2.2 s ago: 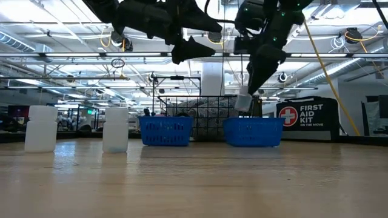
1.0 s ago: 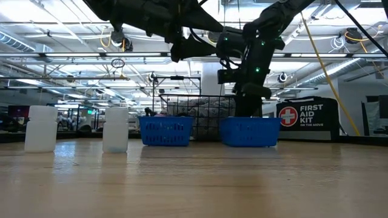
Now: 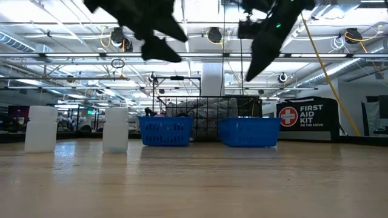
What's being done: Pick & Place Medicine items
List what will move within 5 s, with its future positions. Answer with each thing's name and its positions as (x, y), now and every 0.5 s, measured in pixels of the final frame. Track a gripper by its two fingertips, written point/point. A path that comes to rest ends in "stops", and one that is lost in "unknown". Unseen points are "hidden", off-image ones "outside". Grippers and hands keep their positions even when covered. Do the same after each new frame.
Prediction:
white plastic bottle: (41, 129) (41, 129) (41, 129) (43, 129) (48, 129) (53, 129) (57, 130) (58, 130) (57, 130) (67, 103) (120, 50)
robot's left gripper: (186, 60)/(190, 39) (106, 55)/(113, 39) outside outside (15, 150)/(13, 156) (39, 151)/(44, 153) (61, 151)/(71, 154) (59, 157)/(67, 163) (50, 156)/(57, 159) (56, 151)/(59, 152) (130, 59)/(134, 54)
robot's right gripper: (249, 86)/(249, 86) (261, 48)/(257, 55) (269, 40)/(261, 45) (269, 40)/(261, 45) (269, 41)/(261, 45) (269, 42)/(262, 46) (270, 43)/(262, 47) (270, 44)/(262, 48) (270, 43)/(262, 48) (270, 43)/(262, 47) (268, 38)/(261, 43)

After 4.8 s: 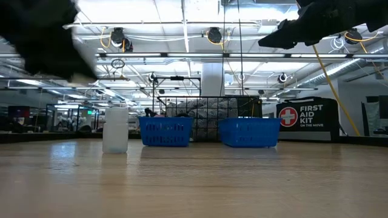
white plastic bottle: (82, 62) (177, 32) (222, 64) (248, 86) (245, 89) (245, 89) (248, 87) (251, 85) (256, 94) (251, 108) (251, 117)
robot's left gripper: (89, 88)/(94, 83) (188, 45)/(191, 37) (251, 84)/(256, 79) (253, 103)/(259, 100) (251, 104)/(257, 102) (252, 104)/(258, 102) (252, 103)/(261, 98) (241, 66)/(252, 50) (209, 52)/(215, 35) (197, 60)/(203, 42) (197, 62)/(202, 45)
robot's right gripper: (269, 42)/(262, 47) (267, 34)/(260, 41) (261, 36)/(257, 43) (258, 45)/(249, 52) (252, 80)/(243, 83) (247, 86)/(242, 88) (246, 86)/(243, 87) (251, 86)/(248, 87) (256, 85)/(257, 85) (252, 106)/(255, 106) (249, 116)/(251, 117)

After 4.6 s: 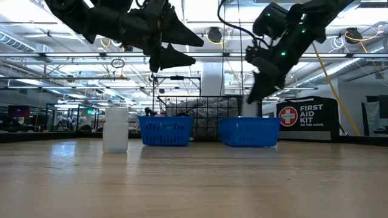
white plastic bottle: (250, 111) (251, 118) (252, 124) (253, 130) stops
robot's left gripper: (197, 61)/(203, 42) (196, 63)/(202, 46) (196, 64)/(202, 47) (196, 64)/(202, 47) (196, 64)/(202, 47) (194, 70)/(200, 51) (149, 101)/(154, 90) (98, 128)/(94, 112) (103, 151)/(94, 149) (123, 162)/(116, 168) (116, 168)/(109, 174)
robot's right gripper: (249, 106)/(251, 107) (249, 117)/(251, 117) (250, 119)/(252, 119) (253, 126)/(256, 126) (252, 126)/(257, 126) (248, 102)/(252, 104) (256, 52)/(255, 58) (256, 50)/(254, 55) (255, 51)/(253, 56) (255, 51)/(253, 56) (252, 51)/(250, 56)

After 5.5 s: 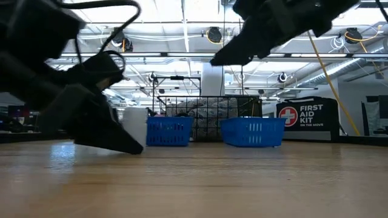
white plastic bottle: (134, 130) (186, 128) (229, 128) (231, 127) (233, 125) (239, 101) (245, 96) (248, 111) (248, 121) stops
robot's left gripper: (135, 158)/(133, 161) (188, 146)/(190, 147) (231, 154)/(235, 155) (229, 156)/(232, 158) (234, 148)/(239, 151) (231, 109)/(237, 103) (215, 44)/(218, 30) (216, 63)/(219, 52) (216, 67)/(219, 57) stops
robot's right gripper: (215, 59)/(213, 64) (213, 68)/(206, 75) (225, 112)/(216, 112) (228, 126)/(221, 125) (227, 126)/(222, 126) (233, 95)/(229, 97) (250, 82)/(249, 82) (246, 112)/(246, 111) (243, 120)/(243, 119) stops

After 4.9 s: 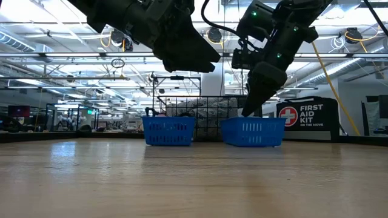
robot's left gripper: (216, 68)/(219, 57) (215, 68)/(219, 57) (215, 68)/(219, 57) (216, 68)/(219, 57) (215, 68)/(219, 57) (215, 68)/(219, 57) (170, 25)/(166, 11) outside (106, 45)/(96, 33) (94, 51)/(81, 40) (90, 49)/(76, 37)
robot's right gripper: (244, 120)/(244, 120) (242, 122)/(242, 121) (243, 128)/(243, 127) (246, 131)/(246, 130) (244, 127)/(244, 126) (242, 122)/(242, 121) (271, 64)/(269, 69) (331, 10)/(325, 22) (317, 32)/(312, 44) (314, 44)/(309, 53) (313, 50)/(308, 59)

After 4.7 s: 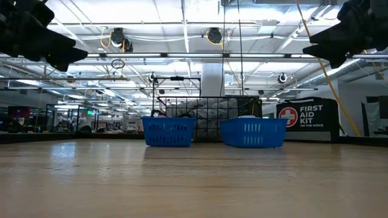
robot's left gripper: (89, 54)/(75, 43) (92, 51)/(77, 39) (90, 51)/(74, 38) (90, 51)/(73, 39) (89, 52)/(72, 40) (90, 49)/(73, 36) stops
robot's right gripper: (314, 45)/(309, 54) (307, 54)/(302, 63) (304, 67)/(298, 75) (334, 43)/(317, 55) (328, 62)/(314, 71) stops

